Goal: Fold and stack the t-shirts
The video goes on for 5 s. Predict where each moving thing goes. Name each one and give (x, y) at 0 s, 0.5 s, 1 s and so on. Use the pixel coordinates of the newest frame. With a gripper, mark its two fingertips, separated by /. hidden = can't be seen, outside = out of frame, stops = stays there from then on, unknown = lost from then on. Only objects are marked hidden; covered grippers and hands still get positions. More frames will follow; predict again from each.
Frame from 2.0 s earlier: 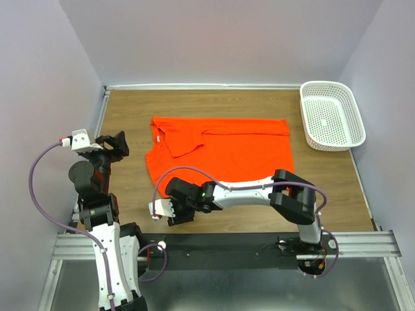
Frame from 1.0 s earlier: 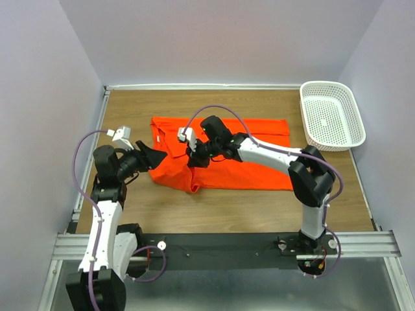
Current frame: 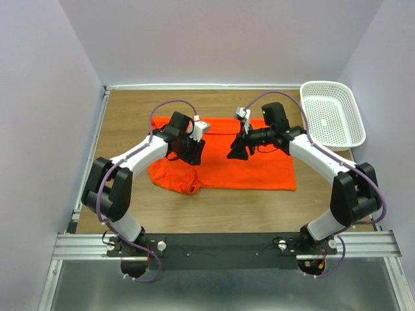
robot's left gripper: (194, 159)/(200, 163) (187, 151)/(193, 155) (188, 159)/(190, 169) (195, 170)/(195, 179) (195, 167)/(195, 176) (196, 171)/(196, 173) (196, 161)/(196, 161) (194, 164)/(194, 170) (196, 170)/(195, 177) (198, 173)/(198, 173) (197, 166)/(197, 166)
robot's right gripper: (227, 156)/(230, 148) (231, 153)/(234, 144) (234, 150)/(237, 142) (234, 150)/(238, 142) (234, 150)/(237, 142) (235, 150)/(238, 141) (238, 148)/(241, 139) stops

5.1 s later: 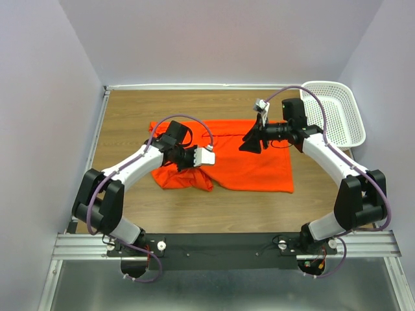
robot's left gripper: (197, 167)/(197, 167) (195, 165)/(195, 174) (195, 163)/(195, 172) (196, 166)/(196, 174) (197, 166)/(197, 173) (197, 164)/(197, 170) (198, 166)/(198, 170) (198, 168)/(198, 168) (198, 169)/(198, 169) (197, 179)/(197, 179) (199, 182)/(199, 182)
robot's right gripper: (239, 148)/(242, 140) (239, 148)/(242, 140) (239, 148)/(242, 140) (239, 148)/(242, 140) (239, 148)/(242, 140) (239, 149)/(242, 141) (239, 150)/(242, 142) (239, 151)/(242, 143) (248, 158)/(251, 147) (289, 195)/(288, 183) (289, 197)/(288, 189)

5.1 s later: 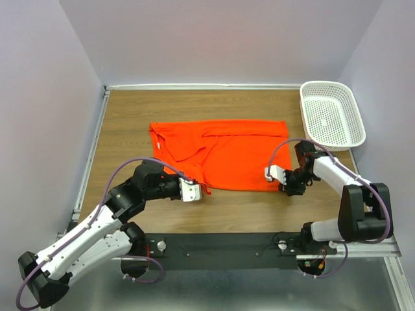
orange t-shirt: (221, 155) (223, 158) (224, 161) (227, 163) (228, 163) (230, 161) (231, 159) (232, 157) stops
robot's left gripper: (198, 183)/(198, 183) (196, 181)/(196, 181) (195, 185)/(195, 185) (198, 188)/(198, 188) (198, 181)/(198, 181) (197, 171)/(197, 171) (194, 159)/(194, 159) (190, 148)/(190, 148) (185, 146)/(185, 146) (185, 145)/(185, 145) (182, 143)/(182, 143)
robot's right gripper: (288, 195)/(288, 190) (292, 193)/(292, 193) (300, 183)/(300, 183) (311, 179)/(311, 179) (307, 177)/(307, 177) (304, 171)/(304, 171) (304, 172)/(304, 172) (305, 169)/(305, 169) (304, 166)/(304, 166) (302, 159)/(302, 159) (301, 157)/(301, 157)

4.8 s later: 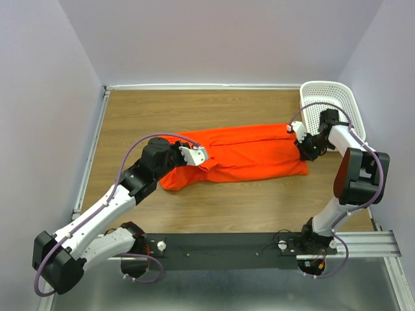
robot's left gripper: (183, 144)/(183, 144) (182, 144)/(182, 144) (182, 144)/(182, 144) (182, 144)/(182, 144) (184, 141)/(184, 141) (191, 137)/(191, 137) (191, 134)/(191, 134) (193, 130)/(193, 130) (194, 127)/(194, 127) (199, 129)/(199, 129) (205, 132)/(205, 132)
robot's right gripper: (301, 159)/(301, 159) (300, 157)/(300, 157) (300, 152)/(300, 152) (299, 154)/(300, 152) (292, 146)/(297, 140) (282, 151)/(287, 144) (281, 156)/(285, 149) stops

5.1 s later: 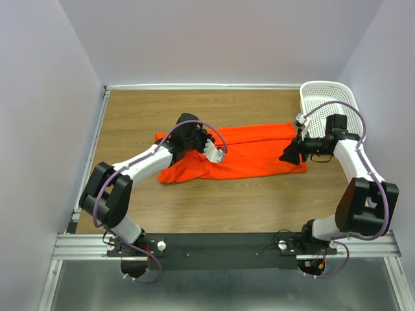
robot's left gripper: (206, 131)/(206, 131) (209, 130)/(209, 130) (211, 129)/(211, 129) (211, 127)/(211, 127) (209, 124)/(208, 127) (175, 87)/(189, 102) (123, 124)/(149, 124) (125, 129)/(150, 129) (126, 129)/(151, 129) (127, 129)/(152, 129) (157, 146)/(173, 141)
robot's right gripper: (279, 158)/(283, 151) (279, 159)/(283, 152) (279, 159)/(283, 153) (279, 160)/(283, 154) (279, 160)/(283, 154) (258, 168)/(259, 159) (204, 163)/(207, 152) (205, 157)/(208, 150) (207, 150)/(209, 147) (221, 144)/(234, 130) (228, 147)/(236, 131)

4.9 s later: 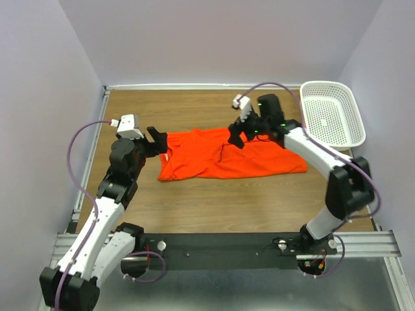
orange t-shirt: (230, 152) (230, 152) (230, 152) (226, 154) (213, 155) (207, 156) (207, 157) (207, 157) (204, 157) (197, 159) (190, 159)
robot's left gripper: (147, 136)/(166, 134) (167, 185)/(178, 174) (163, 182)/(168, 173) (155, 174)/(156, 173) (133, 166)/(133, 165) (131, 165)/(131, 165) (130, 167)/(130, 167) (128, 161)/(128, 161) (128, 163)/(128, 163) (113, 154)/(113, 154) (100, 150)/(115, 136)
robot's right gripper: (227, 142)/(238, 127) (226, 155)/(231, 140) (227, 155)/(232, 140) (229, 156)/(234, 139) (254, 179)/(256, 160) (271, 195)/(269, 180) (274, 188)/(274, 188) (277, 188)/(277, 188) (275, 196)/(275, 187) (260, 170)/(263, 159) (256, 170)/(260, 159)

